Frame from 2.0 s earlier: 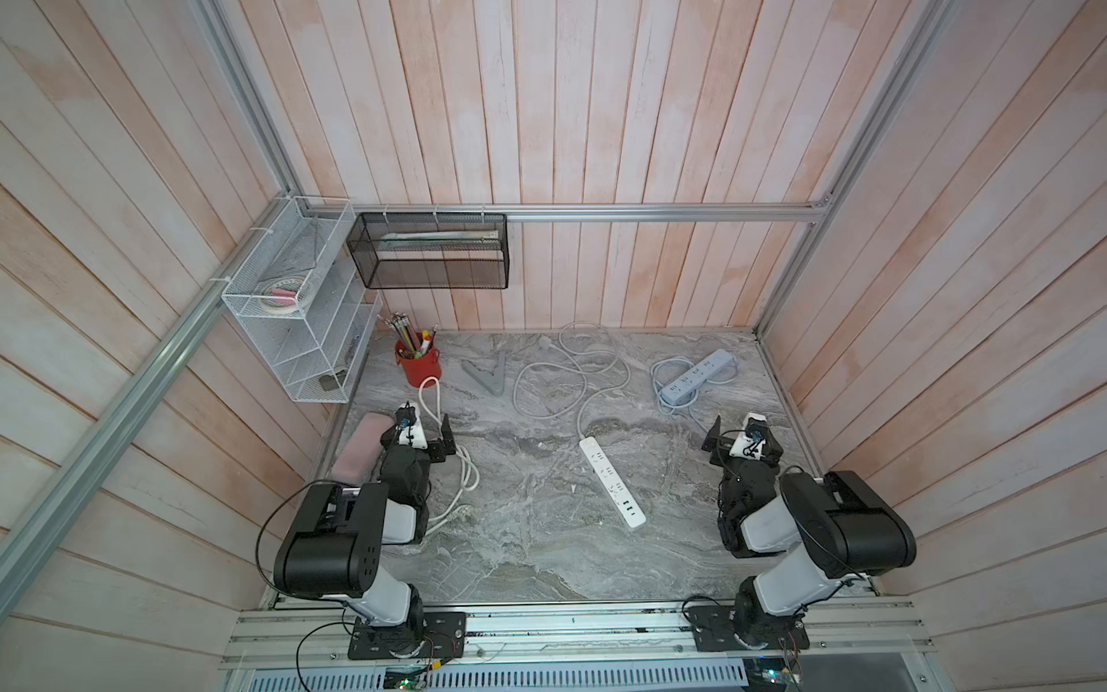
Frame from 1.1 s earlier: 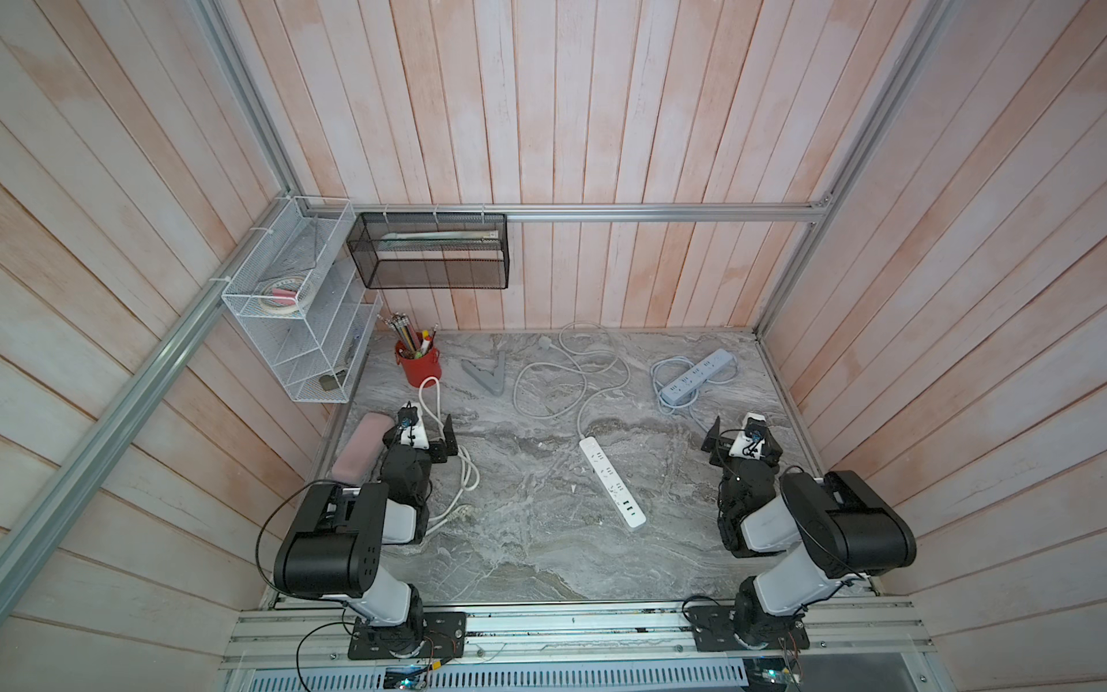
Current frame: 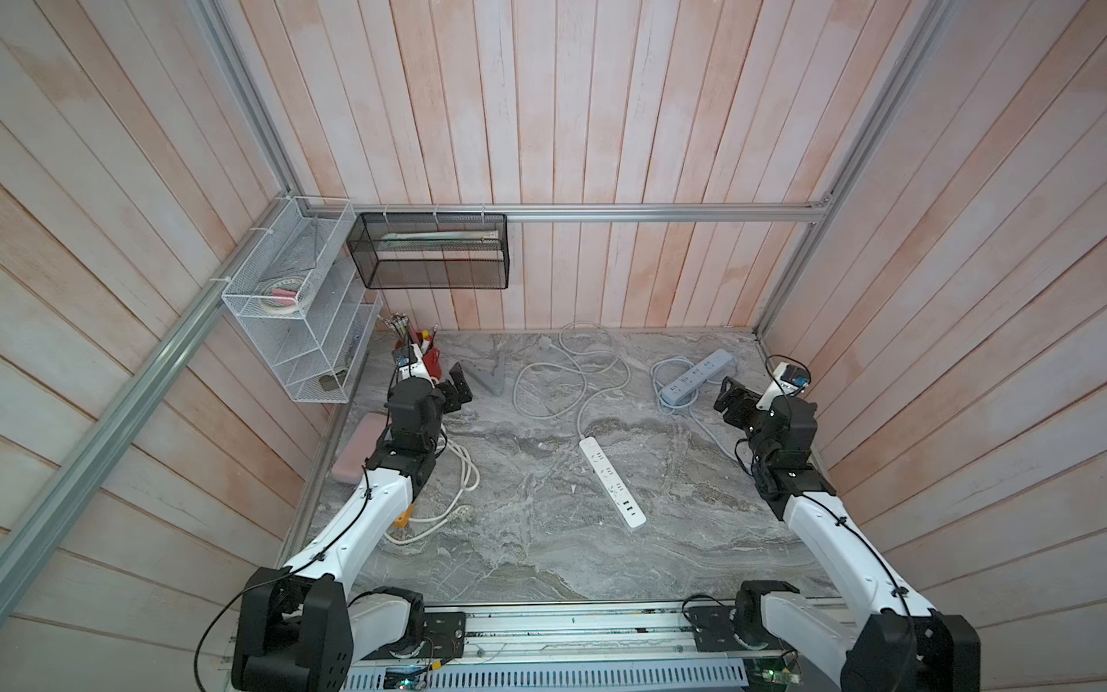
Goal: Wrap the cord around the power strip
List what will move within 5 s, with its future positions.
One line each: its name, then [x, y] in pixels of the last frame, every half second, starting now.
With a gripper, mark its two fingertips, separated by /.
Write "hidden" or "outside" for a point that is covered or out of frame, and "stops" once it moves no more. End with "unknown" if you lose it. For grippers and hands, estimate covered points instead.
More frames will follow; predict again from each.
orange power strip: [406, 493] [406, 493] [406, 493] [406, 493] [428, 488] [490, 414] [523, 399] [540, 414] [556, 426] stops
white cord: [441, 476] [441, 476] [441, 476] [441, 476] [437, 473] [454, 460] [469, 456] [482, 457] [493, 458] [494, 455] [501, 439]
robot's left gripper: [415, 378]/[458, 366] [434, 405]/[469, 395] [391, 460]/[428, 437] [392, 484]/[431, 463] [419, 482]/[443, 474] [478, 384]/[499, 381] [551, 407]/[568, 411] [563, 411]/[580, 420] [557, 408]/[577, 420] [539, 408]/[572, 433] [540, 421]/[561, 445]
robot's right gripper: [726, 380]/[760, 396] [644, 420]/[675, 427] [547, 453]/[579, 447] [499, 452]/[531, 443] [508, 456]/[539, 448] [557, 423]/[584, 424] [584, 386]/[602, 398] [572, 385]/[583, 395] [571, 384]/[579, 392] [576, 385]/[583, 394] [580, 388]/[586, 398]

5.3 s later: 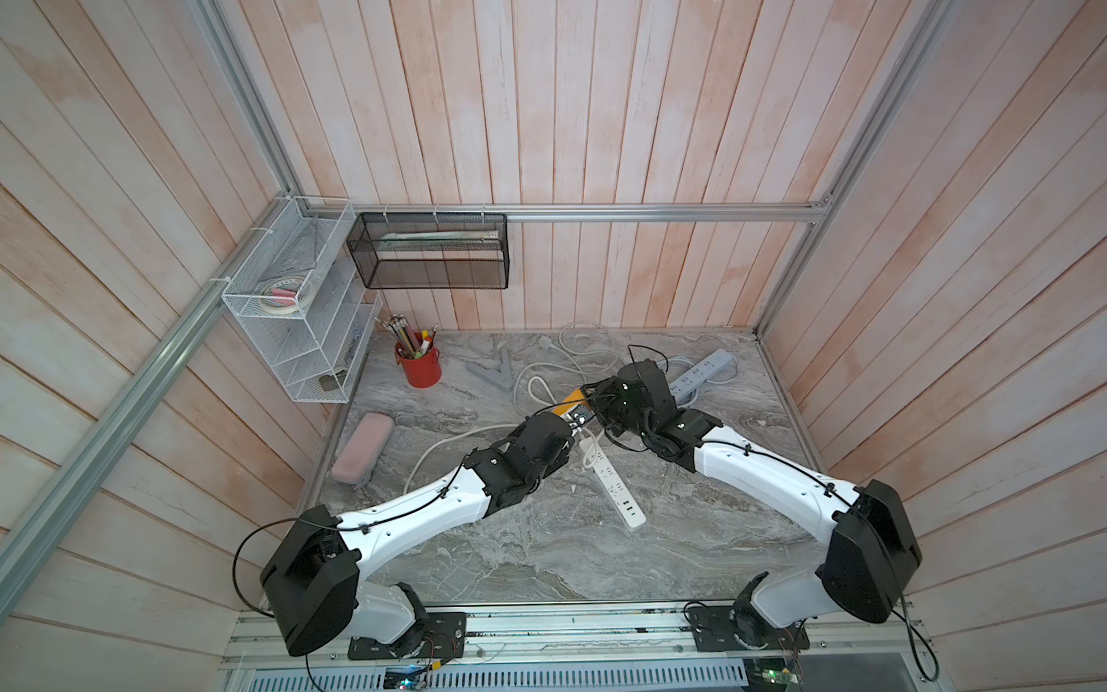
orange power strip: [559, 419] [553, 342] [566, 310] [571, 308] [557, 333] [543, 358] [559, 387] [542, 353] [557, 352] [571, 365] [591, 383]
white cord: [505, 429] [524, 422] [538, 417] [546, 417] [545, 423] [544, 429] [553, 420] [558, 416] [551, 424] stops
robot's left gripper: [542, 421]/[556, 437] [530, 366]/[549, 377] [555, 321]/[576, 330] [561, 324]/[581, 331] [486, 315]/[501, 311] [515, 358]/[531, 368] [540, 392]/[549, 411] [508, 354]/[523, 368] [525, 358]/[539, 372] [555, 366]/[567, 382] [558, 376]/[579, 404]
robot's right gripper: [583, 388]/[589, 398] [624, 340]/[639, 357] [607, 392]/[640, 387] [606, 340]/[629, 335] [601, 362]/[603, 361] [579, 392]/[580, 391] [596, 329]/[598, 327] [633, 353]/[651, 346] [616, 353]/[640, 364] [579, 347]/[593, 363] [597, 356]/[603, 364]

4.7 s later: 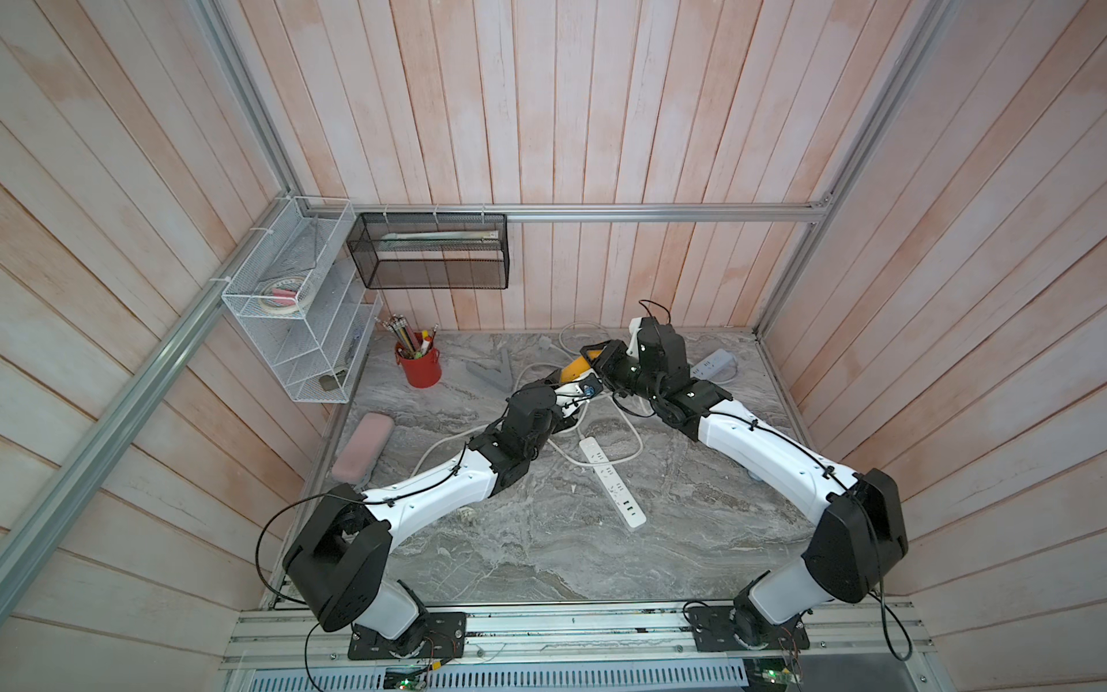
orange power strip: [574, 370] [598, 389] [597, 391] [598, 386] [598, 375] [590, 340] [590, 320] [558, 304] [524, 288] [541, 296] [544, 295]
white cord: [550, 431] [554, 432] [557, 431] [557, 430] [557, 427] [552, 421] [555, 414] [552, 408] stops
robot's left gripper: [560, 371]/[572, 387] [546, 356]/[576, 383] [568, 394]/[587, 407] [584, 401]/[590, 408] [586, 395]/[590, 400] [578, 363]/[584, 366] [580, 343]/[587, 347] [479, 288]/[488, 289] [445, 306]/[453, 303] [537, 323]/[544, 324] [556, 315]/[563, 316]
robot's right gripper: [584, 349]/[591, 359] [614, 359]/[622, 363] [595, 366]/[599, 362] [594, 357]/[593, 353] [605, 347]/[608, 338] [658, 371]/[675, 374] [611, 376]/[634, 376] [650, 374]/[652, 374] [694, 424]/[698, 425] [650, 393]/[680, 391] [592, 362]/[621, 353]

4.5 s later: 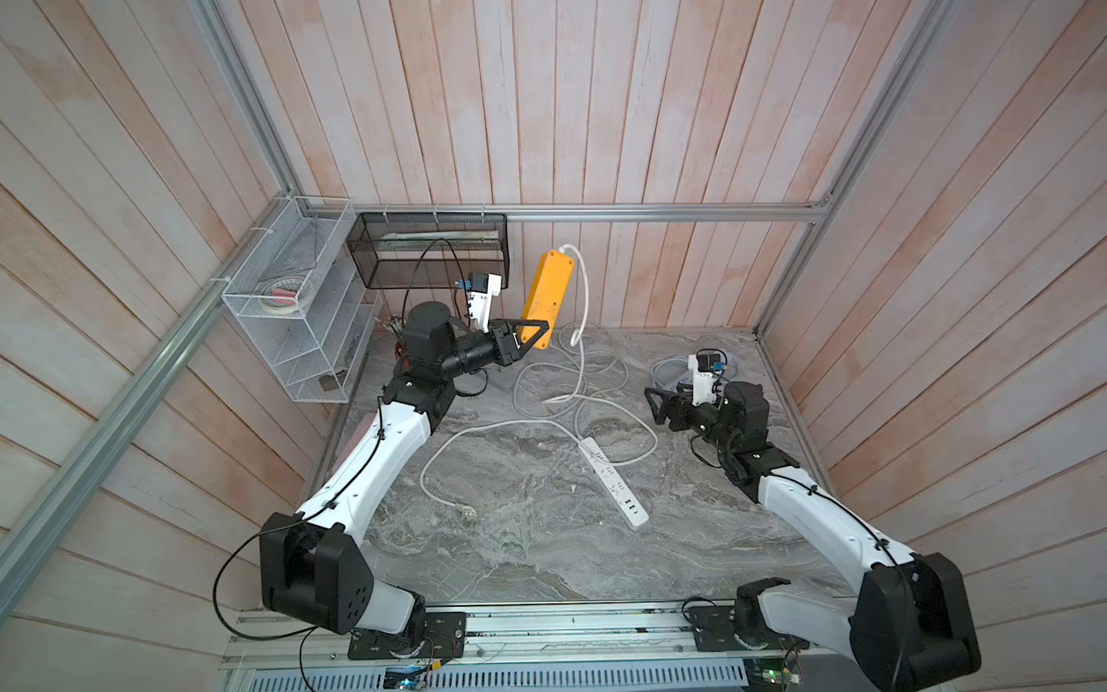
orange power strip: [547, 299] [544, 295] [541, 290] [542, 317] [560, 370] [547, 347] [537, 335] [527, 326] [554, 349] [581, 372] [588, 377]
white cord: [552, 407] [550, 405] [549, 402] [544, 413] [557, 417] [562, 412] [558, 416] [553, 421] [555, 427] stops
robot's left gripper: [539, 323]/[546, 324] [556, 315]/[563, 316] [547, 310]/[553, 310] [524, 335]/[536, 341] [538, 385]/[545, 397] [527, 363]/[536, 373] [498, 334]/[510, 338] [493, 314]/[503, 317] [550, 365]/[561, 374] [568, 373]/[579, 385] [548, 359]/[570, 375]
robot's right gripper: [646, 390]/[675, 386] [591, 358]/[619, 349] [590, 343]/[592, 342] [583, 391]/[584, 389] [603, 351]/[604, 349] [624, 342]/[625, 341] [619, 406]/[621, 405] [622, 417]/[634, 416] [602, 347]/[619, 363] [589, 335]/[595, 351] [601, 361]/[609, 359]

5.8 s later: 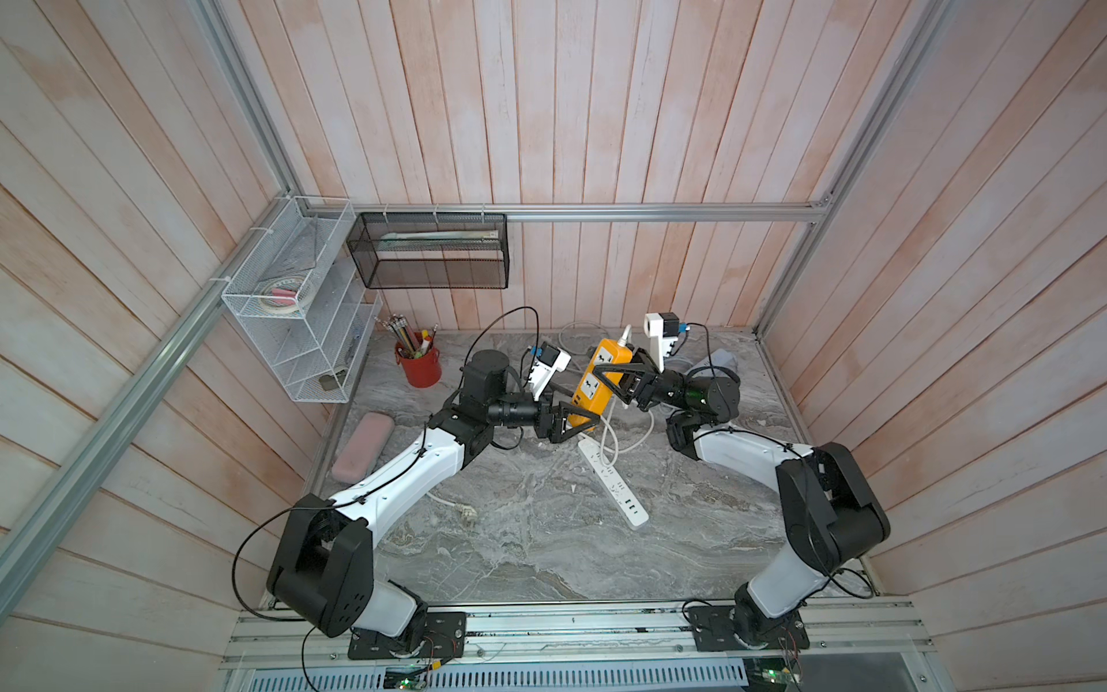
orange power strip: [598, 384] [596, 378] [589, 377] [581, 377] [577, 372] [579, 358] [582, 344] [578, 331] [564, 318] [547, 313] [559, 357]
robot's left gripper: [584, 401]/[598, 419] [589, 400]/[598, 413] [580, 390]/[594, 403] [569, 390]/[585, 402] [545, 373]/[565, 386] [578, 388]/[585, 397] [578, 379]/[583, 383] [577, 357]/[582, 361] [575, 354]/[580, 358] [519, 318]/[531, 320] [535, 385]/[542, 396]
robot's right gripper: [594, 368]/[588, 353] [588, 361]/[585, 352] [576, 346]/[586, 347] [579, 341]/[588, 346] [589, 342]/[597, 343] [586, 333]/[589, 330] [618, 348]/[623, 343] [598, 380]/[617, 379] [571, 352]/[577, 351] [582, 381]/[583, 380] [600, 376]/[601, 374]

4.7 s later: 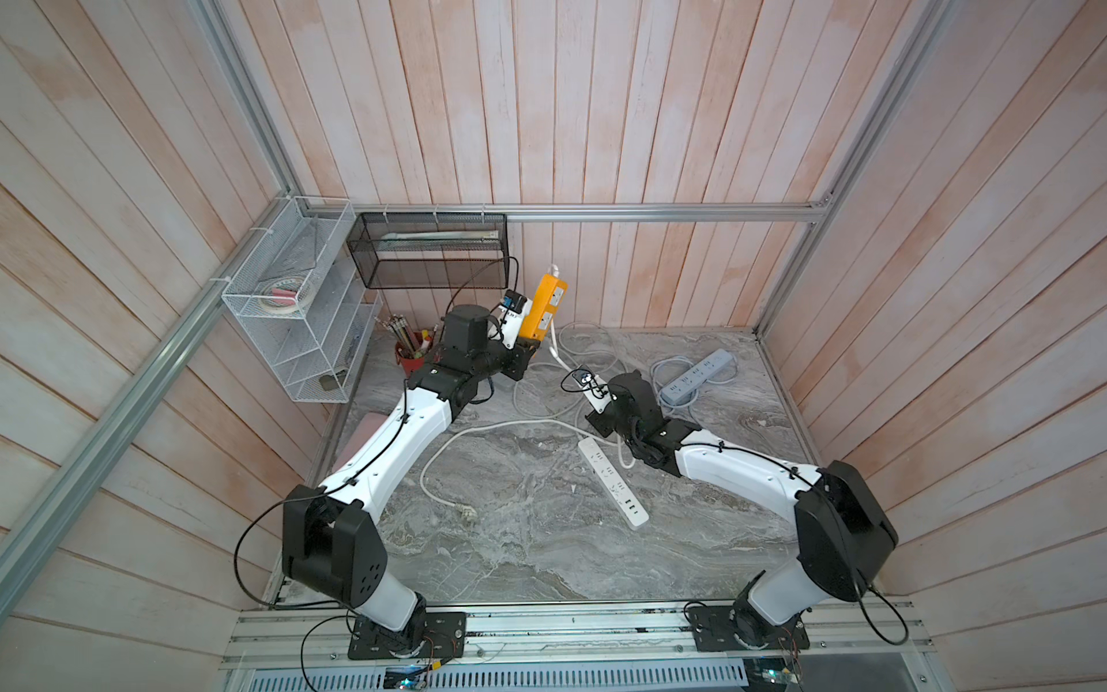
orange power strip: [540, 313] [573, 386] [600, 390] [596, 352] [588, 333] [583, 322] [558, 308] [477, 287] [473, 292] [532, 338] [559, 363]
white cord: [547, 413] [557, 420] [568, 409] [568, 398] [564, 394] [559, 390] [550, 386] [531, 381] [542, 384] [556, 391] [560, 388]
robot's left gripper: [525, 338]/[537, 344] [546, 398]/[552, 410] [578, 406]/[583, 421] [578, 368]/[586, 381] [577, 348]/[586, 358] [575, 350]/[585, 360] [555, 336]/[566, 344] [449, 309]/[460, 309] [473, 316]/[486, 319] [535, 370]/[543, 379] [534, 378]/[543, 386]
robot's right gripper: [592, 393]/[594, 391] [605, 348]/[606, 346] [598, 346]/[601, 341] [584, 371]/[603, 355] [619, 336]/[647, 327] [592, 366]/[621, 360] [576, 344]/[588, 340] [627, 362]/[628, 362] [625, 376]/[626, 375] [593, 338]/[594, 337] [621, 337]/[622, 336]

